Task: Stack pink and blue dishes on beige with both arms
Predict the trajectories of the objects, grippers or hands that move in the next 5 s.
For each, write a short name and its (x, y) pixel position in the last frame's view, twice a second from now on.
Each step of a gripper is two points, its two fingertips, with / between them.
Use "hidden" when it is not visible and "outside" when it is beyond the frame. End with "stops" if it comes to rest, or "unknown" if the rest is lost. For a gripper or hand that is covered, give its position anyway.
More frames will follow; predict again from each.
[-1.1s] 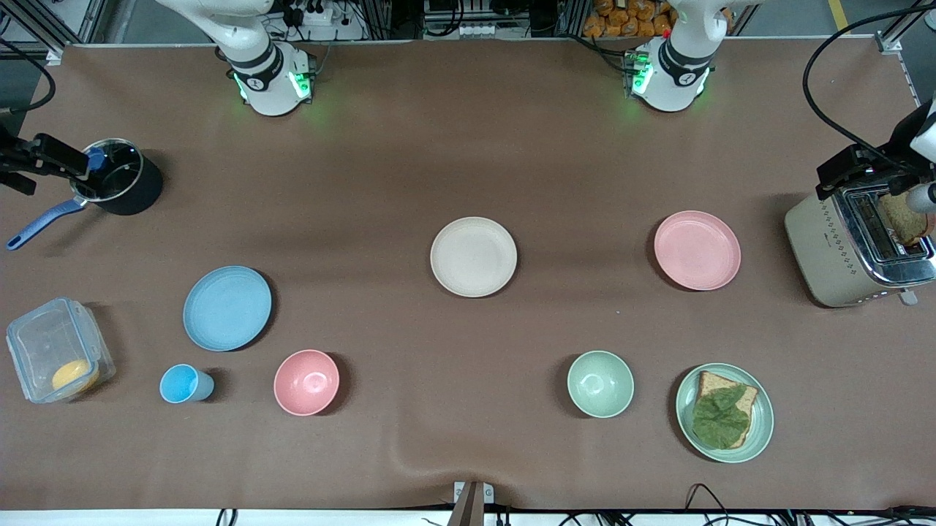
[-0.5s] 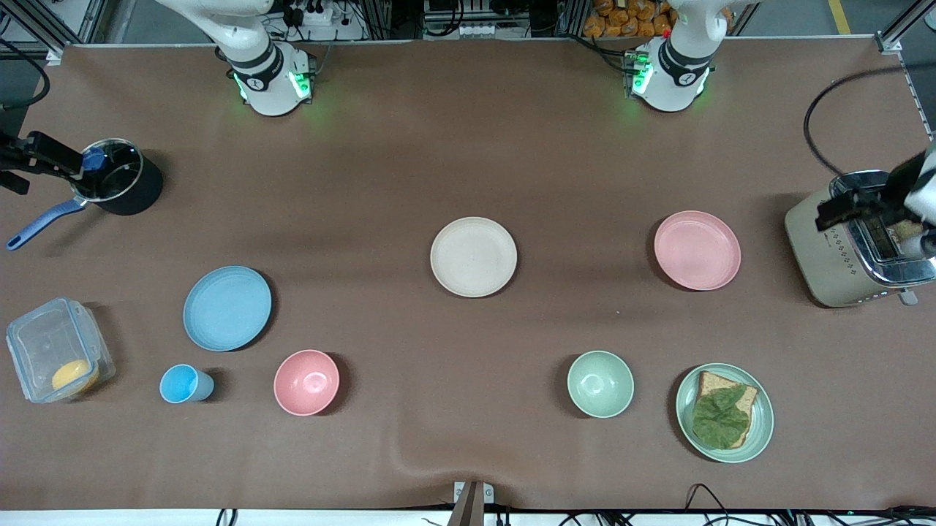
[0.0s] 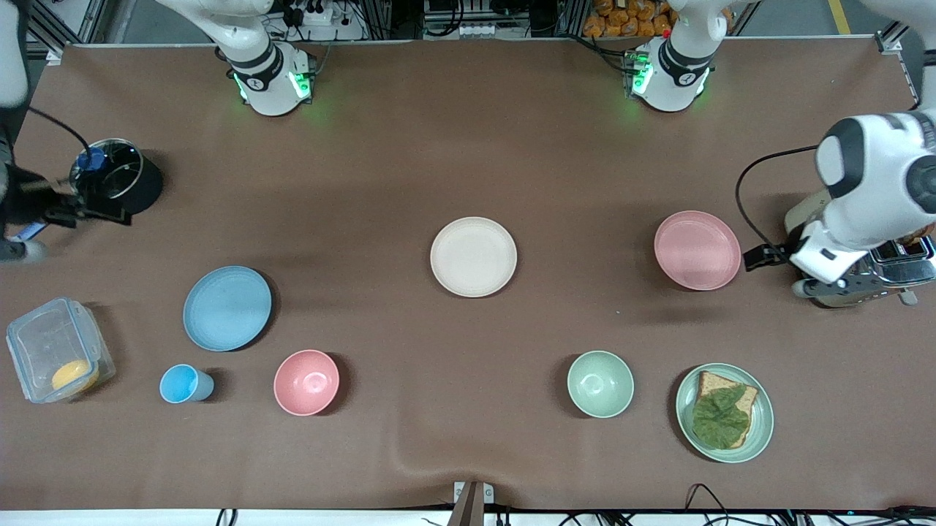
pink plate: (698, 250) (698, 250) (698, 250) (691, 259) (681, 273) (597, 270) (510, 260) (481, 253) stops
blue plate: (227, 308) (227, 308) (227, 308) (227, 308) (227, 308) (227, 308) (227, 308) (229, 306) (231, 303) (234, 296) (272, 284)
robot's left gripper: (751, 268)/(795, 264) (726, 264)/(763, 259) (723, 261)/(750, 256) (737, 265)/(740, 264) (735, 270)/(737, 270) (648, 267)/(650, 267) (547, 254)/(549, 253) (510, 245)/(512, 245) stops
robot's right gripper: (76, 221)/(126, 218) (131, 258)/(173, 257) (132, 290)/(171, 291) (137, 312)/(173, 315) (151, 317)/(188, 319) (162, 306)/(198, 308) (179, 298)/(214, 300) (193, 301)/(204, 301) (191, 305)/(194, 305) (175, 297)/(177, 297) (233, 297)/(235, 297)

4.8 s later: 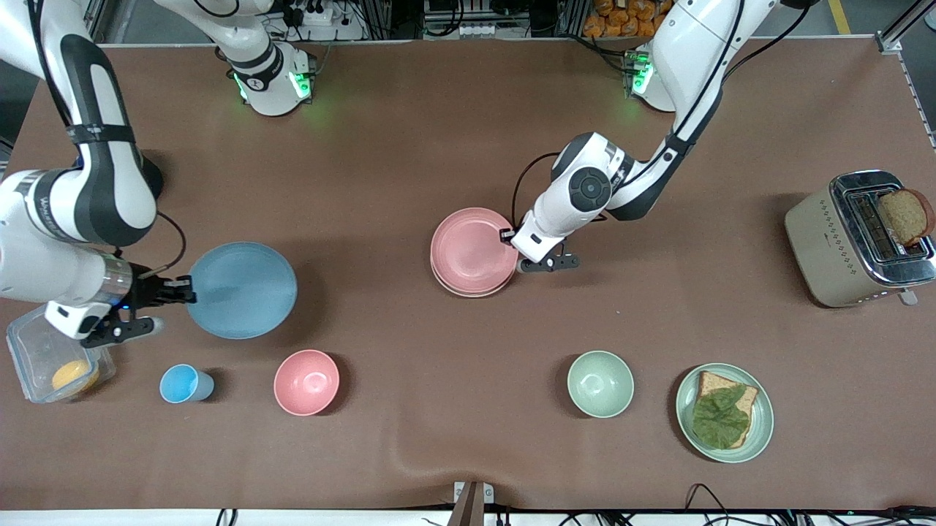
blue plate: (241, 289) (307, 278) (354, 261) (396, 243) (449, 240) (467, 249) (472, 255) stops
robot's left gripper: (513, 245)/(515, 244) (514, 246)/(516, 246) (507, 251)/(518, 250) (537, 274)/(574, 268) (709, 269)/(759, 260) (778, 238)/(837, 232) (786, 224)/(846, 219) (794, 223)/(854, 217) (795, 223)/(854, 217) (797, 220)/(857, 214) (800, 214)/(861, 207)
robot's right gripper: (191, 299)/(194, 299) (273, 291)/(275, 291) (308, 263)/(310, 262) (344, 250)/(346, 249) (414, 253)/(416, 252) (427, 259)/(429, 258) (431, 262)/(434, 262) (423, 268)/(443, 263) (303, 273)/(346, 262) (101, 231)/(153, 217) (43, 173)/(101, 172)

